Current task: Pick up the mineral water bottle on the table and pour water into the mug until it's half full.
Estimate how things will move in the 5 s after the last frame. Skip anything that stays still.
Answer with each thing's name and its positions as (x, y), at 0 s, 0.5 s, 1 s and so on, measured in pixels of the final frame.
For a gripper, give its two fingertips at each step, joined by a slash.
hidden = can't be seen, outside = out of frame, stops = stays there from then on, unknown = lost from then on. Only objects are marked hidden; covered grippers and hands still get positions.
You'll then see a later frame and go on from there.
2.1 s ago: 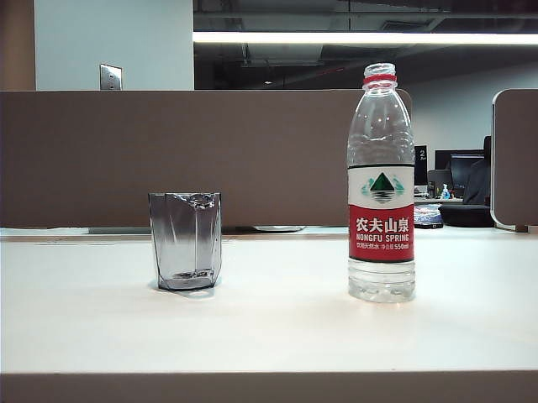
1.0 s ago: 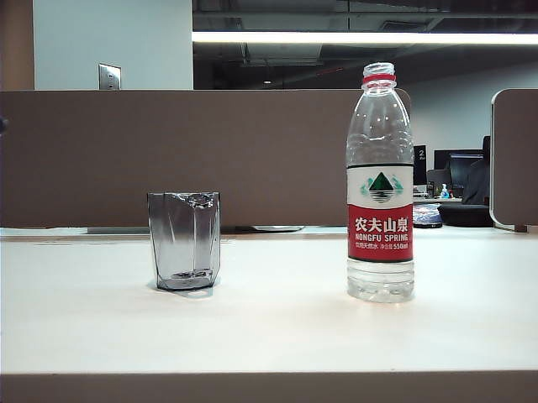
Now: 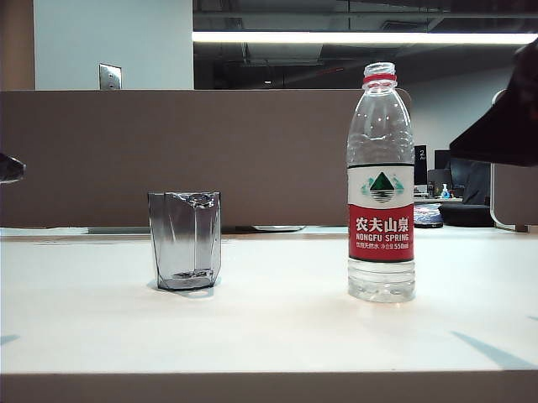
clear water bottle with red label: (381, 185) (377, 185) (369, 185) (369, 185) (369, 185) (370, 185) (367, 183) (348, 154) (308, 154) (292, 165) (289, 177)
robot's right gripper: (463, 139)/outside (375, 217)/(451, 221) (336, 223)/(408, 227) (327, 221)/(396, 223) (332, 219)/(388, 220) (336, 219)/(385, 220) (335, 218)/(384, 216) (325, 192)/(370, 179) (296, 191)/(332, 169) (289, 202)/(316, 173) (296, 219)/(316, 183)

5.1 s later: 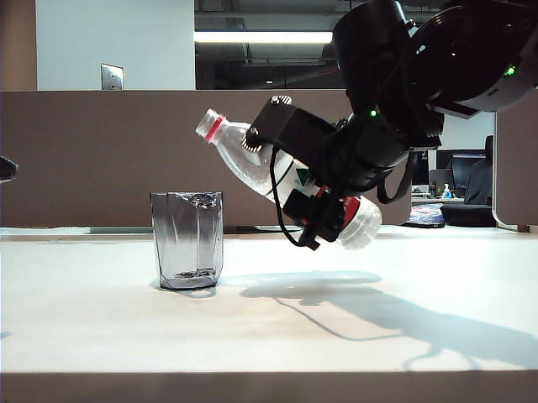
robot's left gripper: (8, 170)/(8, 170) (8, 170)/(8, 170) (8, 170)/(8, 170) (7, 171)/(7, 171) outside stops
robot's right gripper: (297, 221)/(316, 184) (305, 228)/(318, 188) (311, 221)/(321, 180) (312, 218)/(319, 176) (309, 199)/(316, 159) (311, 205)/(314, 164) (313, 205)/(312, 164) (319, 204)/(316, 163) (320, 203)/(315, 161) (320, 200)/(314, 158) (320, 198)/(313, 157)

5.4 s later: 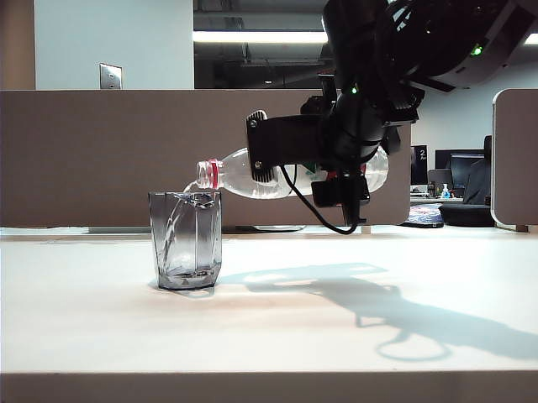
clear water bottle with red label: (293, 170) (290, 161) (290, 154) (292, 154) (292, 154) (292, 154) (294, 153) (297, 159) (298, 162) (292, 170) (296, 184)
robot's right gripper: (320, 196)/(313, 158) (316, 185)/(310, 146) (316, 177)/(309, 138) (318, 177)/(310, 138) (318, 176)/(311, 138) (318, 176)/(311, 138) (319, 177)/(314, 138) (320, 190)/(321, 152) (306, 198)/(319, 166) (287, 209)/(314, 193) (273, 222)/(305, 216)

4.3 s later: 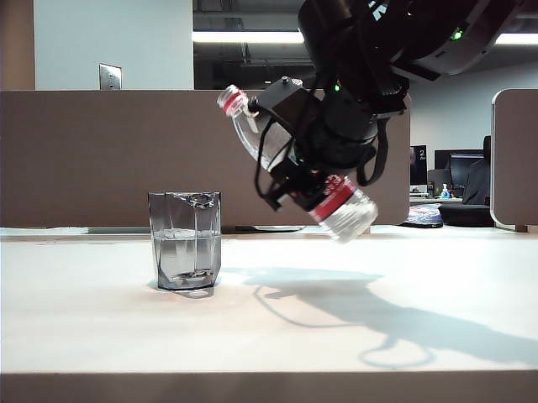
clear water bottle with red label: (296, 163) (285, 185) (330, 177) (322, 186) (314, 186) stops
robot's right gripper: (300, 200)/(323, 179) (270, 226)/(302, 216) (306, 209)/(339, 211) (294, 218)/(326, 220) (278, 217)/(331, 221) (283, 212)/(340, 216) (330, 175)/(392, 188) (377, 124)/(380, 125) (395, 103)/(396, 104) (447, 80)/(449, 81) (462, 33)/(463, 34)

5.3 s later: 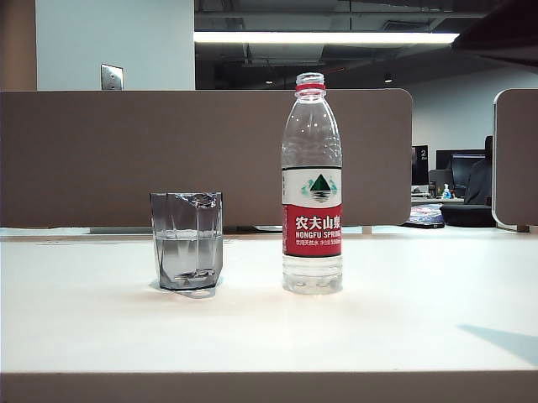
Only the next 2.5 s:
robot's right gripper: (463, 35)/(464, 36) outside outside outside stops

